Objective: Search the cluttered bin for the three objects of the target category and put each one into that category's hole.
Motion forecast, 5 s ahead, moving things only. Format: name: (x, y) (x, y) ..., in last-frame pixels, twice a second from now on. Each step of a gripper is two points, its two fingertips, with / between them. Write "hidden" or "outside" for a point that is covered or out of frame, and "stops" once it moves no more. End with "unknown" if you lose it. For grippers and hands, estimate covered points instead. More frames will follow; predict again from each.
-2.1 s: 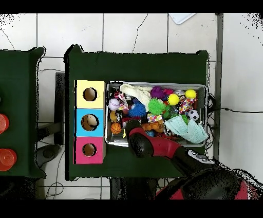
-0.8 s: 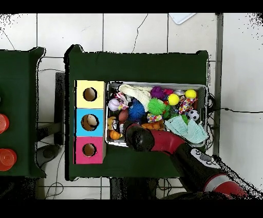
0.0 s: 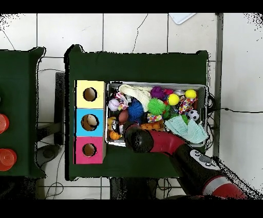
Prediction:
brown toy football: (124, 116) (124, 118) (125, 129) (126, 132) (126, 132) (126, 132) (126, 131) (129, 133) stops
gripper: (124, 122)/(125, 122) (125, 125)/(126, 125) (126, 133)/(127, 133) (128, 139)/(129, 139) (128, 139)/(130, 139) (129, 140)/(136, 138) (129, 139)/(137, 137) (134, 130)/(142, 128) (136, 121)/(144, 120) (134, 109)/(143, 108) (130, 103)/(139, 102)

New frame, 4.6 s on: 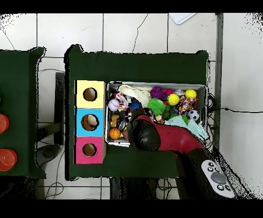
gripper: (133, 107)/(142, 106) (130, 103)/(138, 102) (123, 104)/(131, 101) (121, 97)/(129, 94) (125, 89)/(132, 85) (128, 83)/(135, 78) (130, 80)/(137, 75) (132, 79)/(138, 73) (136, 80)/(142, 75) (140, 81)/(146, 76) (142, 87)/(147, 81)

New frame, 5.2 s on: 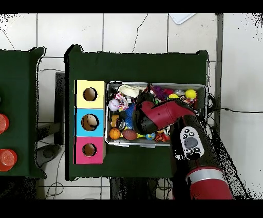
cream cloth: (137, 94) (137, 94) (137, 94) (136, 94) (135, 94) (135, 94) (135, 94) (135, 98) (135, 103) (135, 110) (133, 122)
pink patterned pouch: (122, 102) (122, 102) (122, 102) (122, 102) (122, 103) (122, 103) (122, 103) (122, 103) (122, 104) (122, 105) (121, 108)
gripper: (143, 88)/(149, 83) (147, 91)/(154, 86) (146, 93)/(153, 90) (141, 98)/(148, 95) (134, 102)/(141, 99) (136, 101)/(138, 100) (138, 101)/(138, 101) (137, 106)/(137, 106) (133, 116)/(133, 116) (129, 124)/(129, 124) (126, 134)/(126, 134)

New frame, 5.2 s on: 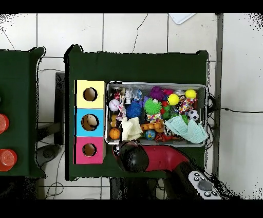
cream cloth: (131, 130) (126, 139) (123, 145) (122, 142) (122, 138) (120, 139) (118, 145) stops
gripper: (125, 143)/(125, 143) (121, 152)/(121, 152) (117, 158)/(117, 158) (114, 153)/(114, 153) (113, 146)/(113, 146) (111, 147)/(116, 146) (111, 149)/(119, 147) (112, 148)/(120, 145) (116, 139)/(125, 137) (120, 130)/(129, 127) (122, 121)/(131, 119)

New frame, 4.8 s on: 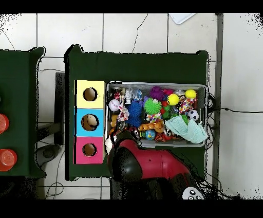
gripper: (121, 125)/(130, 123) (122, 117)/(131, 115) (123, 112)/(132, 109) (129, 103)/(136, 99) (132, 98)/(140, 94) (135, 95)/(141, 91) (138, 92)/(145, 88) (143, 91)/(149, 87) (142, 89)/(149, 85) (139, 87)/(146, 84) (138, 87)/(145, 83)

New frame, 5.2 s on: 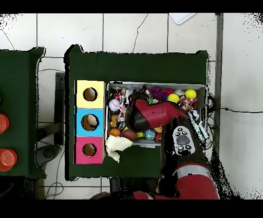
gripper: (139, 88)/(146, 85) (142, 94)/(149, 90) (141, 99)/(147, 96) (137, 105)/(143, 102) (134, 105)/(141, 102) (130, 106)/(137, 102) (130, 105)/(135, 100) (129, 101)/(134, 95) (130, 96)/(134, 90) (128, 91)/(133, 86) (130, 87)/(135, 81)

